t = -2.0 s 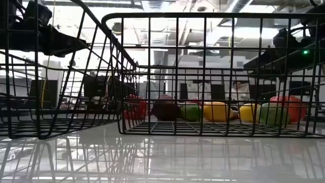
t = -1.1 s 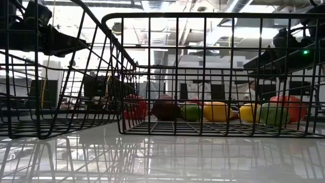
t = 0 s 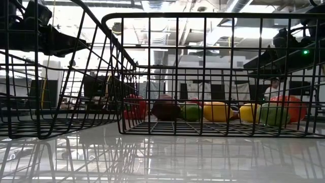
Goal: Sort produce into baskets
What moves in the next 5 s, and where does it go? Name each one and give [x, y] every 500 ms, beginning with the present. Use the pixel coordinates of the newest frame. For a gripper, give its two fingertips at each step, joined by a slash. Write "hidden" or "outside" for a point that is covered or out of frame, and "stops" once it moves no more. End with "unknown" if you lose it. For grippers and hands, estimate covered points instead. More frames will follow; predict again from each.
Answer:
robot's left gripper: [88, 46]/[86, 45] [88, 46]/[86, 45] [88, 46]/[86, 45] [88, 46]/[86, 45] [88, 46]/[86, 46] [86, 40]/[82, 40] [85, 30]/[79, 24] [88, 36]/[85, 31] [90, 50]/[90, 42] [107, 44]/[109, 39] [121, 55]/[125, 53]
robot's right gripper: [244, 68]/[248, 77] [244, 68]/[248, 77] [244, 68]/[248, 77] [244, 68]/[248, 77] [244, 68]/[248, 77] [244, 68]/[248, 77] [244, 68]/[248, 77] [243, 65]/[248, 79] [242, 62]/[248, 76] [241, 49]/[245, 67] [237, 45]/[238, 63]

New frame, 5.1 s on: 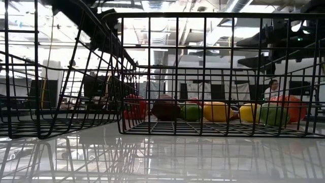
white garlic bulb: hidden hidden hidden hidden hidden hidden hidden hidden hidden [167, 52] [168, 78]
robot's left gripper: [123, 56]/[127, 54] [133, 76]/[136, 72] [149, 88]/[154, 84] [161, 98]/[163, 97] [163, 104]/[164, 104] [159, 109]/[160, 110] [156, 111]/[157, 113] [159, 105]/[159, 106] [160, 62]/[160, 58] [165, 54]/[162, 49] [170, 59]/[166, 50]
robot's right gripper: [236, 45]/[237, 62] [230, 42]/[230, 59] [228, 45]/[228, 62] stops

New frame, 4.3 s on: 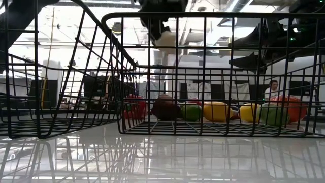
white garlic bulb: [166, 42] [167, 67] [169, 93] [170, 114] stops
robot's left gripper: [161, 48]/[158, 42] [170, 55]/[166, 47] [183, 69]/[183, 63] [194, 84]/[198, 82] [198, 95]/[203, 94] [196, 95]/[201, 96] [190, 95]/[195, 95] [187, 102]/[193, 107] [183, 103]/[189, 108] [181, 104]/[186, 109] [182, 104]/[186, 109]

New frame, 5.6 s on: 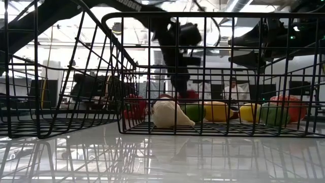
white garlic bulb: [170, 114] [170, 114] [170, 114] [166, 113] [161, 113] stops
red bell pepper: [188, 99] [177, 59] [176, 18] [188, 58] [201, 98] [203, 106] [203, 106] [203, 106] [203, 106] [203, 106] [207, 106]
red bell pepper: [135, 107] [135, 107] [135, 107] [135, 107] [135, 107] [134, 107] [134, 107] [132, 106] [149, 79] [164, 72] [171, 83]
black wire basket: [58, 74] [58, 74] [58, 74] [58, 74] [58, 74] [57, 74] [55, 74] [50, 75] stops
robot's left gripper: [183, 94]/[185, 98] [172, 58]/[173, 57] [174, 28]/[167, 13] [170, 35]/[162, 22] [147, 72]/[143, 65] [131, 94]/[138, 89] [131, 104]/[140, 99] [132, 108]/[137, 108] [146, 86]/[150, 82] [171, 46]/[166, 32] [172, 54]/[168, 45]

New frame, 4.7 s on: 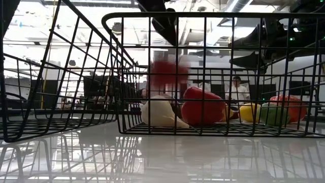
red bell pepper: [203, 106] [210, 106] [216, 106] stops
red bell pepper: [169, 73] [173, 90] [177, 104] stops
dark red apple: [166, 108] hidden hidden hidden hidden hidden hidden hidden [172, 66] [145, 41] [123, 27]
robot's left gripper: [176, 47]/[167, 31] [167, 61]/[165, 53] [160, 88]/[156, 80] [163, 94]/[160, 91] [160, 95]/[155, 95] [171, 96]/[161, 94] [169, 102]/[159, 102] [166, 100]/[158, 100] [173, 67]/[167, 63] [150, 41]/[142, 26] [137, 32]/[127, 13]

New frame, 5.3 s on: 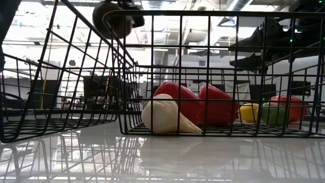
dark red apple: [112, 21] [69, 50] [0, 99] [2, 97] [4, 95] stops
robot's left gripper: [120, 26]/[109, 6] [79, 53]/[70, 37] [86, 49]/[74, 30] [148, 38]/[145, 32] [159, 59]/[161, 56] [167, 95]/[166, 94] [180, 93]/[179, 94] [183, 100]/[181, 103] [180, 100]/[175, 100] [176, 104]/[172, 108] [175, 110]/[172, 114]
robot's right gripper: [228, 49]/[229, 64] [228, 49]/[229, 64] [228, 49]/[229, 65] [228, 55]/[230, 70] stops

